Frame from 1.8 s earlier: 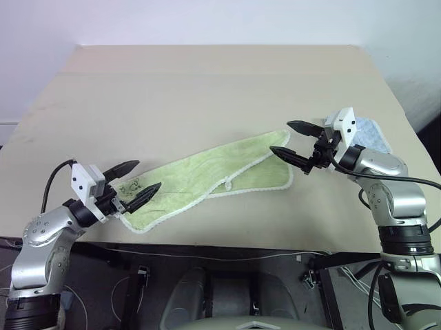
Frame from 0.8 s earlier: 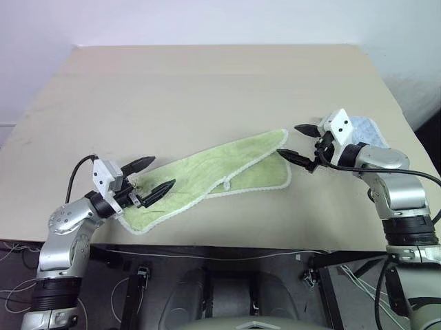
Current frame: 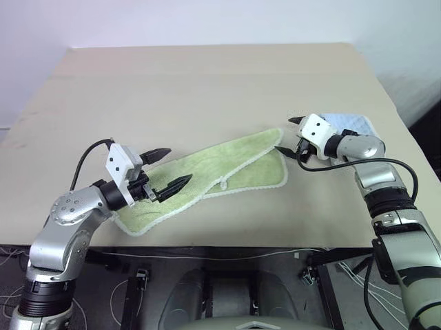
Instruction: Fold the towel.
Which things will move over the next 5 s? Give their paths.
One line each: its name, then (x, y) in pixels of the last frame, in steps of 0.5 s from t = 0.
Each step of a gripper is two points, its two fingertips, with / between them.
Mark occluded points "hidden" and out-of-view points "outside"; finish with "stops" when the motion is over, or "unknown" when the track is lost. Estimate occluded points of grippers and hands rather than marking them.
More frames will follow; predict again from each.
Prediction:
green towel: (201, 178) (201, 178) (203, 176) (209, 164) (218, 149) (223, 143) (229, 138) (231, 136) (231, 137) (218, 126) (209, 119)
left gripper: (172, 149)/(192, 175) (166, 164)/(187, 186) (161, 173)/(182, 193) (153, 173)/(175, 193) (152, 167)/(174, 187) (170, 171)/(189, 194) (188, 176)/(203, 201) (200, 180)/(211, 203) (206, 187)/(209, 195) (165, 134)/(166, 136) (133, 96)/(134, 98)
right gripper: (288, 120)/(274, 146) (282, 121)/(271, 148) (276, 117)/(268, 140) (278, 92)/(274, 103) (283, 65)/(281, 69) (293, 62)/(291, 65) (303, 59)/(301, 62) (310, 62)/(308, 65) (313, 66)/(311, 69) (314, 66)/(313, 68) (316, 73)/(314, 76)

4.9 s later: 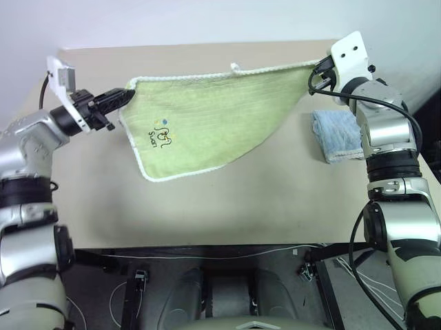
green towel: (208, 115) (211, 131) (213, 146) (215, 163) (214, 180) (211, 177) (207, 173) stops
left gripper: (134, 90)/(135, 92) (127, 118)/(128, 120) (119, 146)/(120, 148) (111, 173)/(113, 175) (106, 187)/(107, 189) (113, 166)/(115, 168) (122, 155)/(123, 157) (124, 153)/(131, 158) (108, 141)/(126, 153) (119, 132)/(137, 149) (167, 151)/(178, 171)
right gripper: (316, 65)/(314, 68) (316, 105)/(314, 108) (316, 144)/(314, 148) (317, 183)/(315, 187) (320, 208)/(318, 212) (309, 184)/(307, 189) (294, 161)/(292, 165) (288, 151)/(284, 158) (296, 144)/(284, 155) (309, 159)/(296, 164) (301, 190)/(296, 183)

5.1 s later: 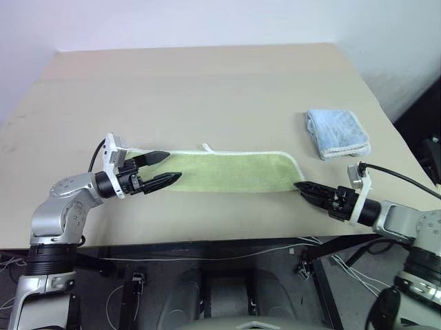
green towel: (207, 171) (207, 171) (207, 171) (219, 175) (227, 178) (220, 178) (213, 178) (207, 177) stops
left gripper: (170, 154)/(182, 173) (173, 157)/(185, 178) (174, 159)/(187, 180) (178, 158)/(190, 180) (180, 159)/(192, 181) (179, 161)/(192, 183) (178, 162)/(191, 184) (178, 163)/(190, 185) (193, 153)/(203, 172) (236, 163)/(238, 169) (250, 179)/(250, 181)
right gripper: (300, 192)/(294, 184) (301, 186)/(293, 169) (296, 184)/(292, 181) (305, 188)/(302, 186) (307, 185)/(305, 184) (283, 186)/(281, 186) (259, 188)/(257, 188) (239, 188)/(235, 192) (255, 156)/(249, 160) (264, 144)/(262, 146) (258, 149)/(257, 152)

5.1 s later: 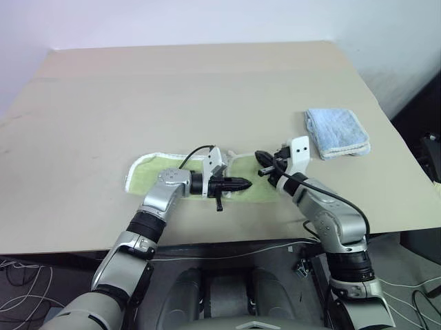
green towel: (207, 177) (207, 177) (207, 177) (207, 177) (207, 177) (209, 178) (210, 178) (210, 175) (223, 174) (238, 175) (242, 174)
left gripper: (252, 182)/(252, 184) (240, 186)/(240, 188) (213, 140)/(225, 155) (141, 158)/(161, 167) (137, 186)/(144, 186) (144, 180)/(149, 174) (154, 178)/(158, 172) (158, 165)/(161, 162) (195, 166)/(197, 163) (239, 173)/(240, 171) (257, 174)/(259, 172)
right gripper: (256, 151)/(255, 153) (248, 159)/(247, 161) (246, 148)/(244, 151) (244, 151)/(232, 171) (245, 150)/(232, 173) (246, 146)/(232, 169) (251, 146)/(236, 168) (255, 146)/(239, 168) (268, 143)/(250, 162) (286, 140)/(265, 156) (297, 140)/(274, 154)

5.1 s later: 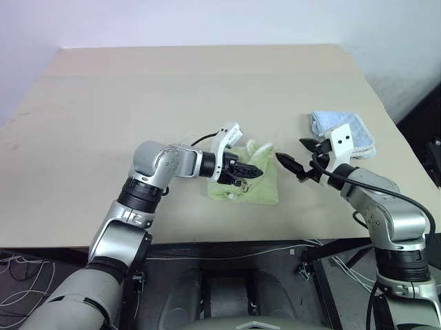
left gripper: (261, 175)/(263, 173) (269, 175)/(272, 176) (245, 155)/(260, 169) (232, 144)/(238, 153) (239, 157)/(240, 159) (216, 184)/(216, 186) (205, 185)/(206, 187) (216, 139)/(217, 142) (241, 159)/(243, 168) (241, 159)/(241, 161) (224, 152)/(226, 154)
right gripper: (299, 140)/(276, 153) (303, 137)/(278, 148) (314, 126)/(288, 131) (267, 129)/(262, 133) (243, 135)/(241, 137) (255, 155)/(254, 157) (252, 166)/(249, 168) (254, 148)/(252, 150) (252, 146)/(250, 148) (251, 147)/(249, 149) (247, 158)/(243, 161)

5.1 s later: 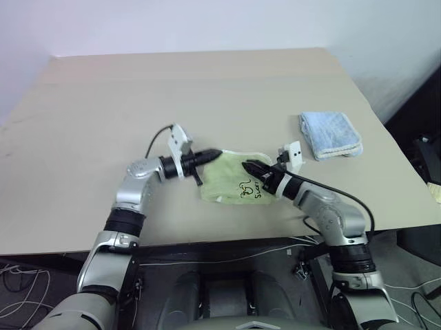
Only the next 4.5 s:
green towel: (241, 176) (241, 176) (242, 177) (248, 179) (260, 179) (230, 160) (185, 139) (74, 109) (59, 128) (58, 149)
left gripper: (221, 151)/(223, 153) (200, 148)/(210, 148) (198, 176)/(211, 166) (223, 180)/(232, 172) (242, 181)/(244, 180) (215, 160)/(218, 159) (174, 137)/(176, 136) (70, 105)/(72, 103) (58, 133)/(60, 130) (62, 165)/(67, 157)
right gripper: (246, 160)/(242, 163) (266, 148)/(251, 161) (273, 149)/(257, 167) (280, 153)/(266, 173) (288, 157)/(271, 175) (291, 152)/(273, 170) (292, 148)/(274, 165) (286, 146)/(269, 162) (284, 147)/(268, 164) (284, 149)/(268, 167)

